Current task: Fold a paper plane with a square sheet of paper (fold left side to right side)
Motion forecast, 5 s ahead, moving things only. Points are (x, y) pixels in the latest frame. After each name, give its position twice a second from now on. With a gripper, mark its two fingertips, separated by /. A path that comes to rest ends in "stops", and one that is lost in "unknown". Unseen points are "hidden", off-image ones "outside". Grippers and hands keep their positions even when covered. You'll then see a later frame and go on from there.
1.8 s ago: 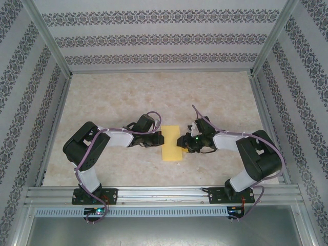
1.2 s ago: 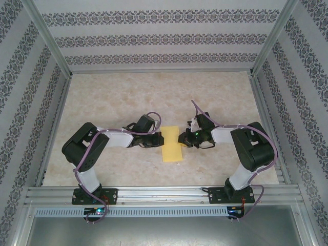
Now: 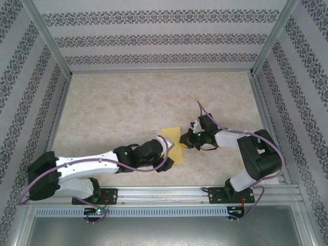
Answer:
robot's left gripper: (164, 153)/(172, 161) (175, 156)/(183, 166) (177, 154)/(184, 162) (178, 157)/(178, 157) (176, 155)/(176, 155) (172, 152)/(172, 152) (173, 152)/(173, 152) (172, 152)/(172, 152) (169, 149)/(169, 149) stops
robot's right gripper: (179, 143)/(179, 143) (179, 144)/(179, 144) (179, 144)/(179, 144) (179, 144)/(179, 144) (184, 130)/(187, 134) (187, 147)/(187, 147) (180, 161)/(180, 161) stops

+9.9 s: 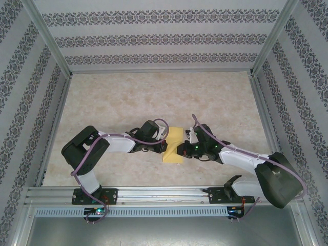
robot's left gripper: (166, 147)/(166, 147) (166, 147)/(166, 147) (166, 147)/(166, 147) (166, 147)/(166, 147) (164, 145)/(167, 146) (164, 143)/(165, 144) (169, 156)/(169, 156) (168, 156)/(168, 156) (166, 158)/(166, 158) stops
robot's right gripper: (176, 152)/(176, 152) (170, 148)/(170, 148) (170, 149)/(170, 149) (171, 150)/(171, 150) (172, 151)/(172, 151) (172, 151)/(172, 151) (172, 151)/(172, 151) (172, 151)/(172, 151) (172, 151)/(172, 151) (171, 151)/(171, 151) (169, 152)/(169, 152)

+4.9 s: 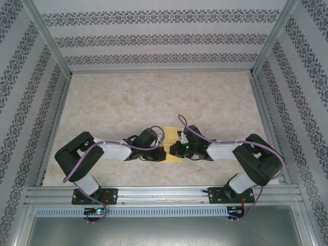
robot's left gripper: (165, 158)/(165, 158) (165, 158)/(165, 158) (165, 157)/(165, 157) (165, 157)/(165, 157) (165, 157)/(165, 157) (166, 157)/(166, 157) (166, 157)/(166, 157) (164, 157)/(164, 157) (170, 151)/(170, 151) (171, 154)/(171, 154) (170, 154)/(170, 154)
robot's right gripper: (169, 152)/(169, 152) (169, 152)/(169, 152) (174, 147)/(174, 147) (179, 142)/(179, 142) (185, 137)/(185, 137) (176, 142)/(176, 142) (173, 145)/(173, 145) stops

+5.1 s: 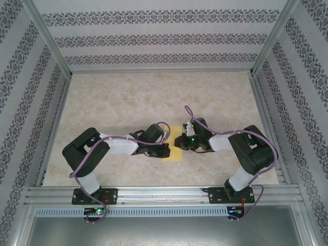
yellow folded paper: (173, 143) (173, 142) (174, 143) (175, 143) (175, 143) (175, 142) (174, 142) (179, 124) (184, 101) (182, 95) (175, 99)
robot's left gripper: (169, 155)/(169, 155) (165, 159)/(165, 159) (158, 159)/(160, 159) (160, 146)/(165, 146) (168, 145)/(170, 145) (168, 140)/(168, 140) (166, 140)/(167, 140) (159, 140)/(164, 140) (143, 116)/(152, 117) (160, 110)/(165, 112) (165, 108)/(166, 109)
robot's right gripper: (174, 145)/(174, 145) (175, 145)/(175, 145) (176, 145)/(176, 145) (184, 133)/(189, 136) (185, 139)/(191, 142) (180, 140)/(185, 142) (172, 141)/(177, 143) (173, 140)/(173, 140) (186, 110)/(186, 110) (178, 103)/(178, 103) (175, 105)/(175, 105)

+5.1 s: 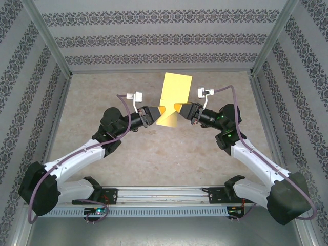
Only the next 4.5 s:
yellow folded paper: (174, 99) (167, 100) hidden hidden (161, 149) (163, 148) stops
robot's left gripper: (164, 108)/(165, 108) (159, 107)/(159, 107) (155, 122)/(155, 122) (150, 138)/(150, 138) (167, 151)/(173, 152) (161, 130)/(170, 129) (142, 134)/(150, 133) (142, 138)/(149, 137) (149, 150)/(154, 149) (154, 150)/(158, 149)
robot's right gripper: (175, 105)/(175, 105) (192, 106)/(197, 107) (210, 120)/(226, 126) (214, 126)/(230, 134) (208, 129)/(222, 137) (196, 133)/(201, 138) (172, 148)/(172, 148) (170, 151)/(170, 151) stops

